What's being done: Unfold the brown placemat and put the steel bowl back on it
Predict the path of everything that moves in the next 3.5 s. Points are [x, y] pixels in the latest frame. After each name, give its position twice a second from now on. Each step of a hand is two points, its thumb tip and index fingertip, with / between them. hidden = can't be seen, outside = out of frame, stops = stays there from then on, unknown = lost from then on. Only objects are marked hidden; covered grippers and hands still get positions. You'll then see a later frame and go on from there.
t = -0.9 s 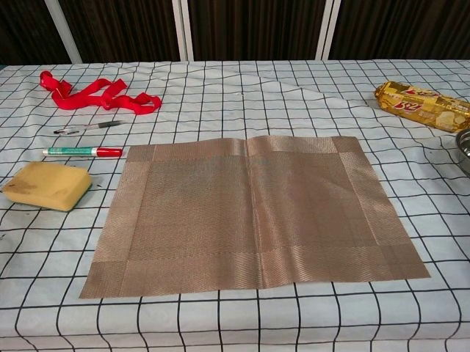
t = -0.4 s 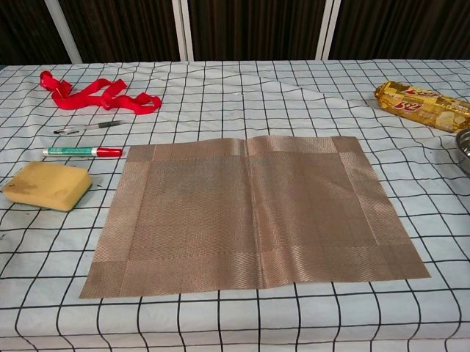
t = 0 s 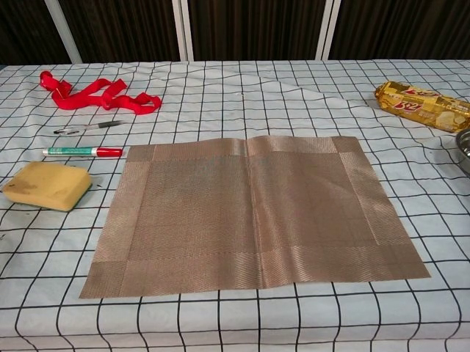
steel bowl: [469, 155] [469, 148] [469, 139] [413, 125] [322, 166] [300, 186] stops
right robot hand: outside outside [466, 171]/[469, 157] [410, 159]/[416, 151] [326, 206]/[330, 197] [316, 231]/[282, 166] [380, 214]/[339, 127] outside

